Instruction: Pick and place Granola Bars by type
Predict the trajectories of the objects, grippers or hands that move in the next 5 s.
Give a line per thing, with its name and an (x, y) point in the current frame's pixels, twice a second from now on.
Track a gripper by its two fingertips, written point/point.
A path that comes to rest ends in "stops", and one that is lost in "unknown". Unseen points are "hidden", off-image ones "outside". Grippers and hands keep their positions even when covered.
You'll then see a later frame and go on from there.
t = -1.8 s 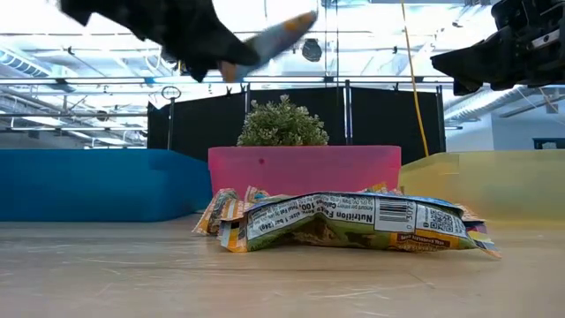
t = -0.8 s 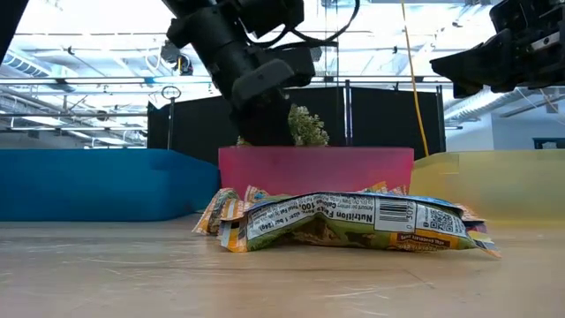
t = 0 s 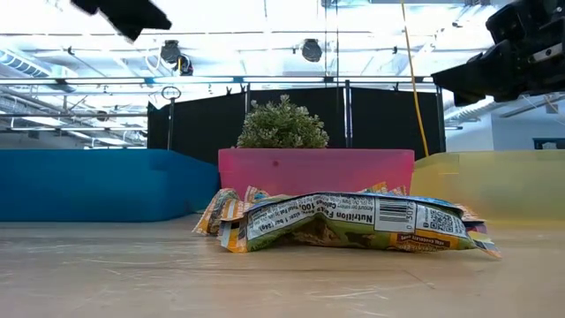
green granola bar: (355, 223) (355, 223) (355, 223) (355, 223) (355, 223) (355, 223) (344, 218) (337, 218) (351, 53) (365, 47) (346, 73)
light blue and orange granola bar: (294, 215) (294, 215) (294, 215) (294, 215) (294, 215) (294, 215) (290, 215) (281, 216) stops
robot's left gripper: (173, 26)/(168, 20) (165, 37)/(165, 36) (160, 50)/(159, 49) (163, 62)/(162, 61) (166, 57)/(165, 56) (166, 58)/(165, 56) (166, 59)/(164, 58) (165, 60)/(164, 59) (164, 62)/(162, 60) (161, 69)/(159, 67) (160, 72)/(158, 70)
robot's right gripper: (440, 102)/(440, 102) (440, 112)/(440, 112) (417, 59)/(417, 59) (377, 25)/(371, 29) (356, 116)/(335, 119) (463, 171)/(418, 167) (420, 280)/(396, 247) (411, 286)/(402, 274) (412, 92)/(404, 93) (432, 41)/(428, 44) (358, 82)/(357, 83)

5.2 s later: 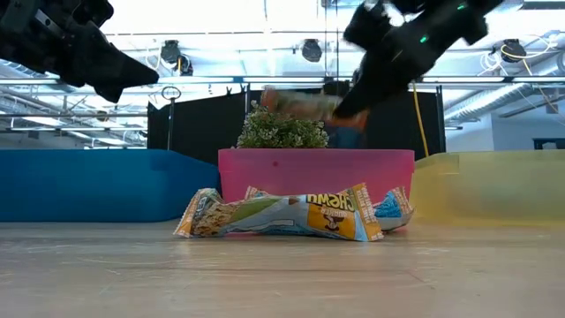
light blue and orange granola bar: (281, 216) (281, 216) (281, 216) (281, 216) (281, 216) (281, 216) (280, 215) (278, 214) (245, 79) (200, 37) (239, 68)
robot's left gripper: (158, 77)/(157, 75) (156, 79)/(155, 77) (149, 88)/(147, 86) (132, 106)/(129, 104) (186, 87)/(183, 85) (250, 131)/(231, 133) (252, 201)/(242, 223) (236, 240)/(229, 250) (211, 143)/(199, 143) (169, 61)/(164, 59) (224, 85)/(224, 85)
robot's right gripper: (332, 123)/(332, 124) (332, 197)/(331, 197) (335, 95)/(331, 99) (413, 60)/(412, 61) (421, 90)/(421, 90) (421, 85)/(421, 85) stops

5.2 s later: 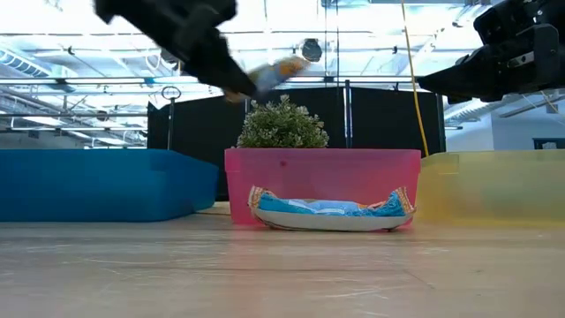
light blue and orange granola bar: (266, 78) (309, 163) hidden hidden hidden hidden hidden hidden hidden hidden hidden
blue and white granola bar: (331, 213) (331, 213) (331, 213) (331, 213) (331, 213) (331, 213) (331, 213) (328, 213) (322, 213) (326, 214) (383, 221)
robot's left gripper: (257, 94)/(257, 94) (293, 174)/(293, 175) (295, 142)/(292, 145) (213, 67)/(212, 66) (176, 53)/(176, 53) (174, 47)/(171, 43) (167, 37)/(161, 30) (165, 36)/(158, 29) (160, 32)/(152, 24) stops
robot's right gripper: (420, 84)/(420, 84) (421, 88)/(421, 88) (421, 89)/(421, 89) (421, 96)/(421, 96) (408, 78)/(408, 78) (361, 109)/(361, 109) (430, 162)/(400, 151) (428, 235)/(393, 197) (393, 251)/(371, 216) (409, 280)/(378, 248) (526, 303)/(460, 268)

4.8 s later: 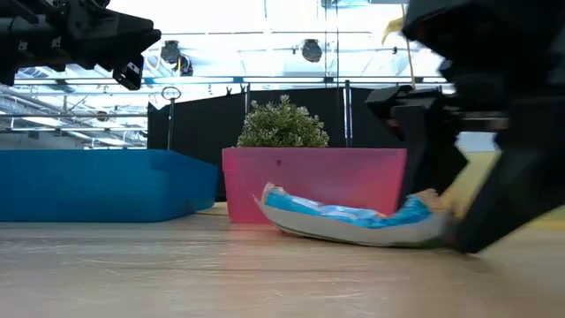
blue and white granola bar: (355, 221) (426, 221) (426, 221) (416, 212) (408, 163) (385, 49) (332, 85) (309, 148) hidden hidden hidden
robot's left gripper: (160, 32)/(152, 24) (160, 36)/(152, 28) (159, 44)/(152, 37) (159, 44)/(152, 37) (159, 44)/(152, 37) (160, 43)/(153, 36) (171, 54)/(166, 49) (171, 60)/(166, 54) (171, 62)/(167, 58) (157, 53)/(153, 50) (160, 62)/(160, 62)
robot's right gripper: outside/(447, 298) (501, 131)/(441, 131) (425, 193)/(394, 187) (431, 279)/(399, 250) (373, 190)/(369, 187) (374, 57)/(371, 58) (313, 94)/(312, 95) (297, 175)/(296, 174) (297, 164)/(292, 160) (349, 48)/(346, 50) (417, 38)/(417, 38)

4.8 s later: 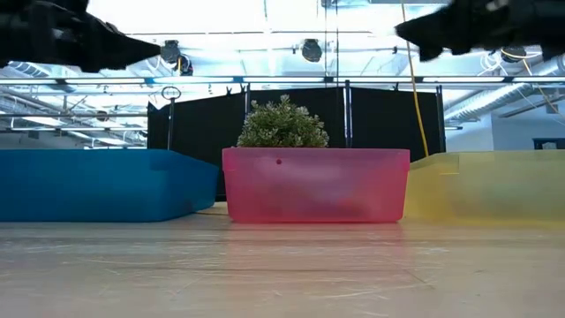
robot's left gripper: (161, 48)/(160, 48) (156, 87)/(155, 87) (151, 97)/(151, 97) stops
robot's right gripper: (396, 31)/(396, 31) (428, 55)/(428, 55) (432, 78)/(432, 78) (433, 80)/(433, 80) (433, 76)/(433, 76) stops

